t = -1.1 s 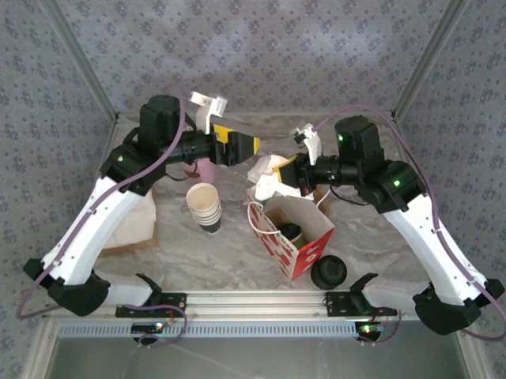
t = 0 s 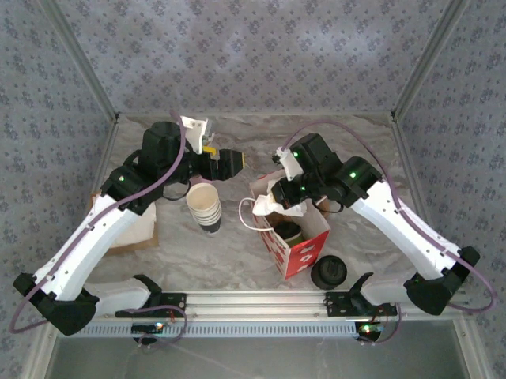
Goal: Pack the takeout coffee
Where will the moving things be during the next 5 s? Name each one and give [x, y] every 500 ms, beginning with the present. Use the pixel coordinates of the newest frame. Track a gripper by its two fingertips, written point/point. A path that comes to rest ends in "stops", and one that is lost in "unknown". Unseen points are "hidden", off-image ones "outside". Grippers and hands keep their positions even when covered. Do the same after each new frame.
white paper napkin: [278, 201] [274, 205] [285, 209] [281, 212] [285, 214] [281, 209] [280, 207] [280, 206] [281, 205] [282, 205] [285, 203]
robot's left gripper: [216, 152]/[242, 156] [216, 152]/[242, 156] [216, 152]/[242, 156] [217, 151]/[243, 155] [217, 151]/[243, 155] [217, 151]/[243, 155] [214, 153]/[241, 157] [198, 153]/[226, 156] [208, 192]/[218, 193] [230, 196]/[236, 197] [249, 190]/[255, 190]
robot's right gripper: [275, 194]/[276, 194] [270, 198]/[271, 198] [278, 202]/[279, 202] [274, 205]/[275, 205] [272, 206]/[279, 204] [269, 200]/[285, 194] [268, 194]/[289, 186] [291, 179]/[317, 169] [341, 172]/[368, 177] [335, 200]/[353, 209] [324, 202]/[340, 210]

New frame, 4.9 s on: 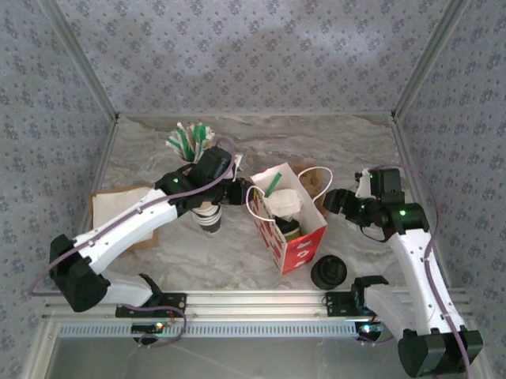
robot's left gripper: [247, 193]/[253, 193] [251, 180]/[256, 180] [227, 169]/[242, 168] [150, 176]/[181, 168] [141, 198]/[169, 188] [142, 187]/[170, 182] [145, 185]/[172, 183] [145, 184]/[172, 182] stops
robot's right gripper: [325, 202]/[342, 210] [320, 200]/[337, 208] [327, 190]/[349, 201] [353, 174]/[382, 184] [364, 176]/[394, 188] [359, 177]/[386, 188] [355, 170]/[384, 177] [354, 179]/[382, 186] [341, 181]/[368, 184] stops

